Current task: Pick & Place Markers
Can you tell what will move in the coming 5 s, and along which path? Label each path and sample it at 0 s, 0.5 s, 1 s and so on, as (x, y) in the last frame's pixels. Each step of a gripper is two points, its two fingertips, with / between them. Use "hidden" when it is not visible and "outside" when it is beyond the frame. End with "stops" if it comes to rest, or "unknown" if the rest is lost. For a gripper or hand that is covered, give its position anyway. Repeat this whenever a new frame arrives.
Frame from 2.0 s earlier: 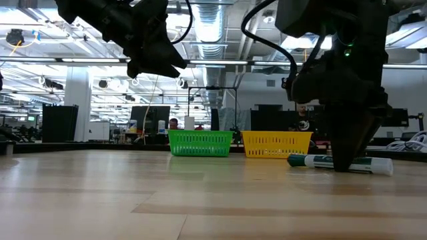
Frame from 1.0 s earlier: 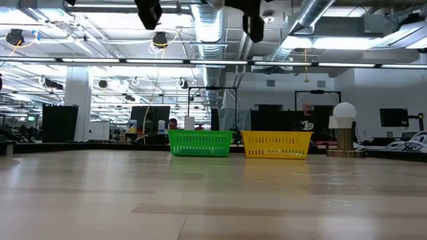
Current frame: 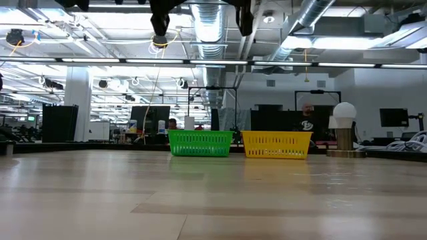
white marker with green cap: hidden (205, 1) (198, 19) (196, 55) (195, 112) (202, 122) (201, 123) hidden hidden hidden hidden
robot's left gripper: outside outside (202, 9)/(202, 2) (202, 49)/(202, 47) (202, 109)/(202, 109) (203, 127)/(203, 127) (203, 127)/(203, 127) (204, 126)/(204, 126) (205, 72)/(207, 69) outside outside
robot's right gripper: outside outside outside/(216, 24) (283, 54)/(285, 71) (292, 53)/(296, 64) (290, 55)/(293, 62) (288, 56)/(292, 62) (288, 56)/(292, 62) (279, 47)/(282, 54) outside/(290, 5) outside

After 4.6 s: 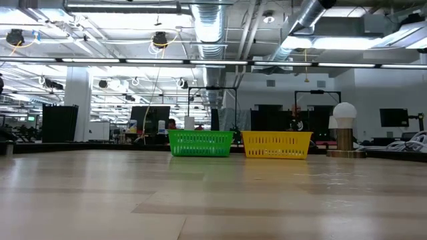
robot's left gripper: outside outside (112, 28)/(106, 16) (111, 47)/(105, 36) (112, 39)/(104, 28) (109, 52)/(98, 41) (112, 45)/(102, 33) stops
robot's right gripper: outside outside outside/(358, 8) (368, 6)/(360, 18) (357, 19)/(348, 31) (352, 32)/(343, 43) (366, 25)/(353, 37) stops

